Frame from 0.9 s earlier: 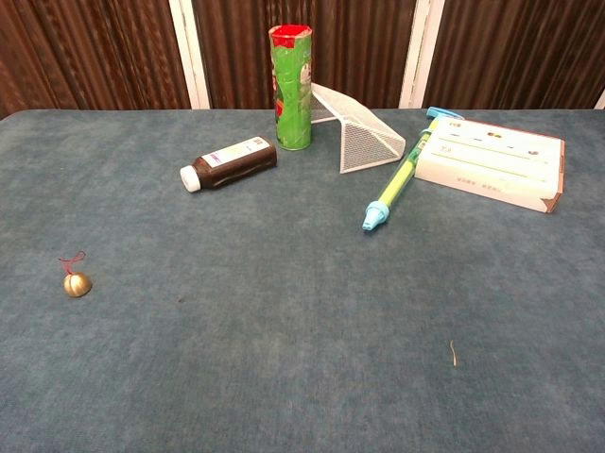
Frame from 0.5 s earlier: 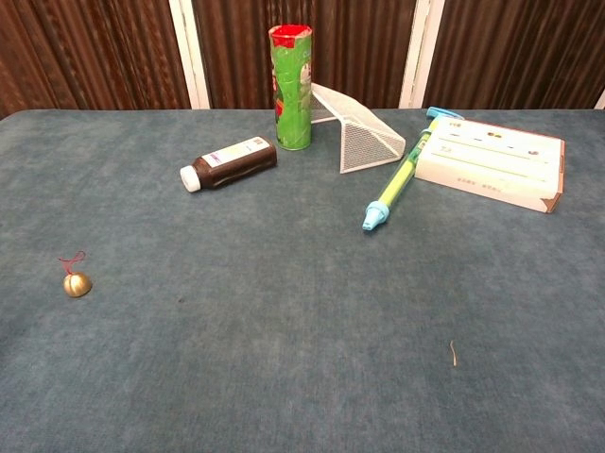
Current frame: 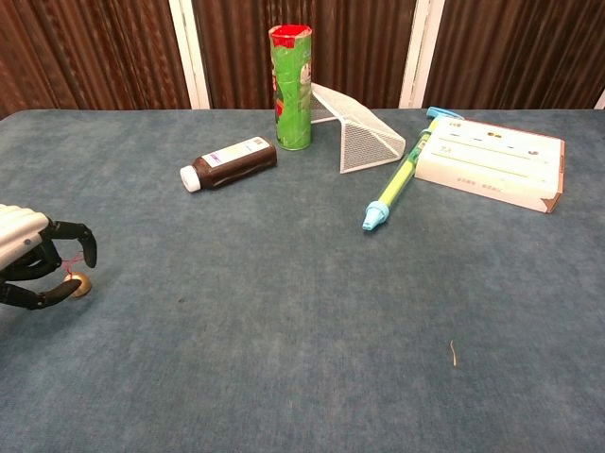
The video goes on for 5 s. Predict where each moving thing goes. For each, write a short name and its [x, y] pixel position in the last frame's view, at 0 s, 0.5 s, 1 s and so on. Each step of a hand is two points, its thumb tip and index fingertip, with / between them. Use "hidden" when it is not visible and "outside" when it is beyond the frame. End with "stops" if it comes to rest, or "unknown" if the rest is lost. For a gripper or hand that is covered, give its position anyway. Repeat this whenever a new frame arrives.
small brass bell with red string: [78, 283] [78, 283] [77, 283] [77, 284] [77, 284] [78, 283] [66, 260] [53, 252] [64, 270] [67, 284] [67, 284]
five-fingered robot hand: [78, 282]/[92, 265] [75, 280]/[87, 265] [71, 280]/[77, 271] [70, 280]/[74, 273] [70, 279]/[73, 274] [71, 277]/[74, 272] [58, 253]/[60, 248] [47, 245]/[50, 241] [57, 263]/[59, 258] [52, 275]/[86, 236] outside

